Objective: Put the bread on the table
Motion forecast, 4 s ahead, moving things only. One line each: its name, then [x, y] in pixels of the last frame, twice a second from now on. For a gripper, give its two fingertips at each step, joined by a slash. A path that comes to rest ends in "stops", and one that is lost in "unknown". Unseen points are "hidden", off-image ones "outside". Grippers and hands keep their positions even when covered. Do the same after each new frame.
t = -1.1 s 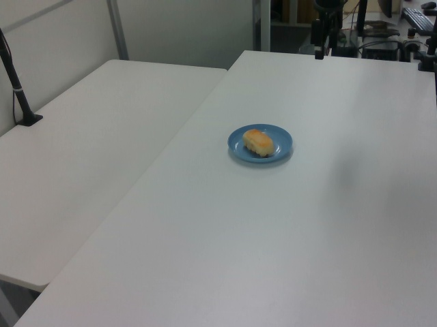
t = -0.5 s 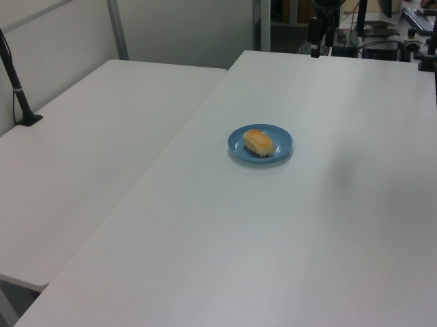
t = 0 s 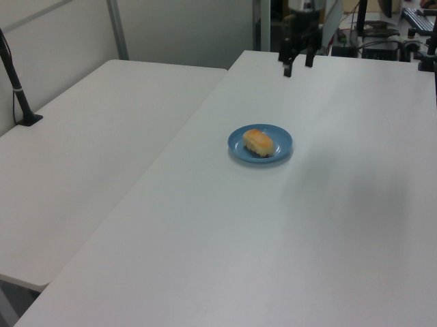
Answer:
golden bread roll: [259, 143] [259, 143] [259, 143] [261, 142] [277, 107] [319, 103] [322, 109] stops
gripper: [309, 66]/[290, 75] [282, 113]/[259, 121] [273, 134]/[251, 143] [267, 140]/[254, 147] [276, 110]/[274, 112] [322, 101]/[320, 103] [328, 99]/[322, 108] [330, 55]/[317, 66] [338, 48]/[328, 59]

